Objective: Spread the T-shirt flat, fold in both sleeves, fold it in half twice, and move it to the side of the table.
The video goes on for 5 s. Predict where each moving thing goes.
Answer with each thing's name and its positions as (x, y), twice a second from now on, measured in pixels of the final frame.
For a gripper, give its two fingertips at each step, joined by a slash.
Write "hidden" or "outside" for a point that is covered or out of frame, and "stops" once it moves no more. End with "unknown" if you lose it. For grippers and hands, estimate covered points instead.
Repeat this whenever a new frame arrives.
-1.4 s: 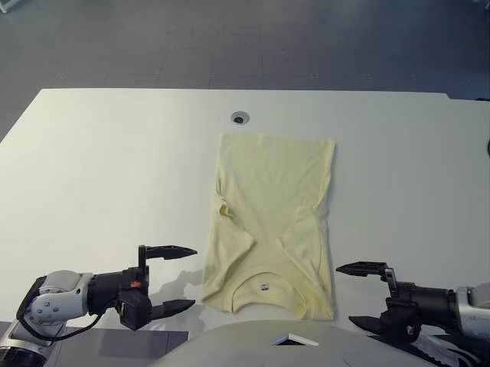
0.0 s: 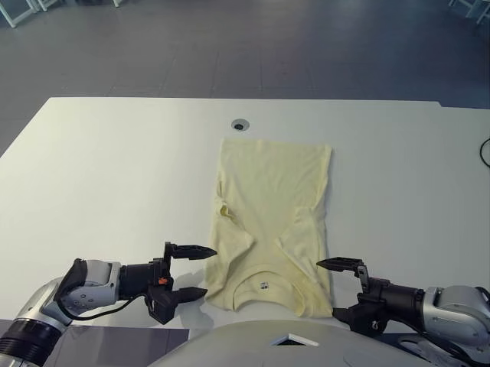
pale yellow T-shirt: (271, 227) (271, 224) (271, 221) (270, 219) (270, 217) (270, 215) (270, 215) (270, 213) (269, 213) (268, 224) (267, 236)
left gripper: (217, 253)/(207, 291) (216, 254)/(206, 292) (215, 254)/(204, 292) (214, 255)/(202, 292) (222, 253)/(213, 290) (228, 256)/(223, 289) (227, 280)/(225, 295) (224, 283)/(221, 287) (217, 275)/(214, 281) (217, 285)/(213, 292) (217, 294)/(213, 302)
right gripper: (316, 263)/(325, 310) (318, 264)/(324, 298) (320, 266)/(324, 286) (322, 267)/(323, 274) (324, 263)/(324, 270) (325, 260)/(325, 266) (325, 260)/(325, 267) (325, 261)/(325, 268) (328, 261)/(328, 268) (339, 273)/(340, 281) (350, 286)/(351, 295)

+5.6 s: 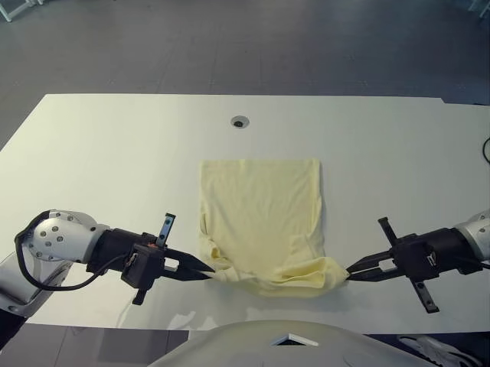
pale yellow T-shirt: (263, 229) (268, 239) (272, 258) (269, 251) (267, 245) (265, 238) (266, 230) (266, 225) (266, 219) stops
left gripper: (215, 271)/(213, 277) (210, 284)/(205, 292) (209, 317)/(208, 327) (214, 274)/(215, 283) (219, 231)/(222, 239) (219, 202)/(222, 208) (217, 187)/(221, 193) (218, 180)/(222, 187) (214, 165)/(219, 180) (220, 173)/(225, 192) (241, 216)/(240, 233)
right gripper: (345, 270)/(346, 278) (361, 283)/(363, 295) (375, 288)/(379, 304) (355, 257)/(357, 270) (336, 225)/(334, 236) (327, 197)/(323, 206) (320, 179)/(316, 187) (316, 174)/(312, 180) (317, 151)/(310, 161) (313, 146)/(307, 157) (304, 168)/(303, 173)

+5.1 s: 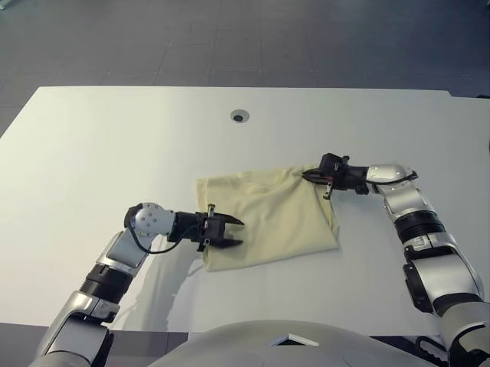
pale yellow T-shirt: (265, 218) (260, 223) (250, 223) (248, 223) (248, 223) (248, 224) (248, 225) (250, 224) (254, 219) (252, 221) (251, 222)
left gripper: (245, 224)/(243, 242) (242, 213)/(236, 249) (231, 206)/(221, 247) (228, 202)/(218, 245) (226, 198)/(217, 243) (225, 195)/(217, 242) (219, 211)/(207, 254) (213, 207)/(201, 247) (216, 191)/(204, 223) (225, 187)/(215, 207) (233, 183)/(226, 191)
right gripper: (302, 173)/(302, 177) (311, 148)/(302, 167) (313, 190)/(310, 213) (315, 203)/(314, 221) (317, 204)/(317, 215) (320, 205)/(319, 209) (299, 184)/(298, 194) (293, 173)/(293, 194) (298, 174)/(299, 205) (291, 183)/(293, 220) (285, 191)/(287, 234)

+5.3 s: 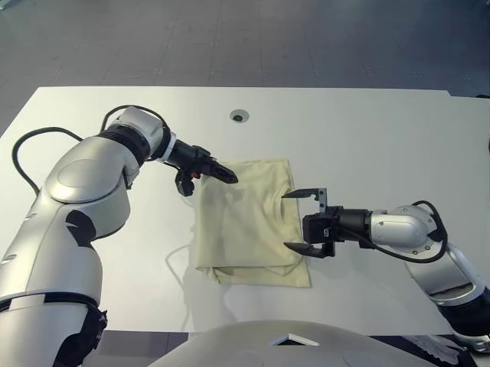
pale yellow T-shirt: (250, 223) (250, 223) (250, 223) (250, 223) (249, 223) (249, 222) (249, 222) (249, 222) (254, 227) (258, 244) (263, 264)
left gripper: (238, 180)/(233, 182) (231, 138)/(217, 151) (208, 224)/(197, 254) (211, 232)/(196, 262) (214, 239)/(202, 263) (217, 245)/(208, 264) (220, 252)/(214, 265) (217, 257)/(213, 266) (218, 259)/(214, 266) (223, 268)/(216, 276) (212, 281)/(205, 291)
right gripper: (281, 196)/(283, 243) (300, 196)/(298, 246) (318, 232)/(325, 281) (302, 237)/(309, 283) (297, 241)/(304, 278) (292, 246)/(299, 273) (286, 250)/(294, 268) (290, 257)/(296, 268) (296, 266)/(303, 273) (312, 276)/(318, 285) (328, 291)/(330, 304)

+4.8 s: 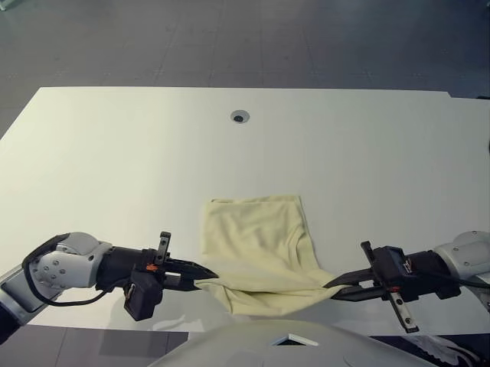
pale yellow T-shirt: (261, 258) (266, 274) (266, 276) (268, 271) (277, 263) (281, 257) (281, 256) (281, 255) (283, 248) (289, 232) (294, 215)
left gripper: (219, 277)/(211, 285) (202, 287)/(196, 300) (203, 296)/(197, 310) (211, 251)/(213, 263) (219, 218)/(218, 232) (224, 184)/(224, 212) (241, 182)/(246, 217) (242, 177)/(250, 213) (227, 159)/(240, 195) (207, 134)/(229, 171) (186, 108)/(219, 147)
right gripper: (322, 287)/(328, 297) (338, 297)/(333, 314) (338, 276)/(338, 289) (326, 234)/(319, 246) (324, 221)/(317, 233) (320, 212)/(318, 220) (316, 188)/(315, 208) (307, 191)/(308, 223) (295, 204)/(297, 235) (284, 200)/(283, 220) (273, 197)/(269, 205)

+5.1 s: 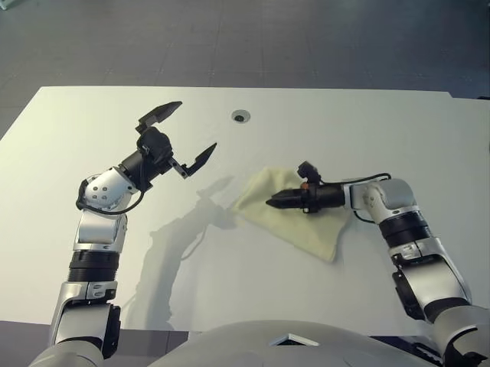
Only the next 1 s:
pale yellow T-shirt: (296, 212) (392, 181) (411, 176)
left gripper: (182, 102)/(217, 142) (176, 101)/(216, 132) (180, 99)/(222, 129)
right gripper: (271, 196)/(266, 202) (359, 161)/(360, 169) (376, 144)/(381, 156)

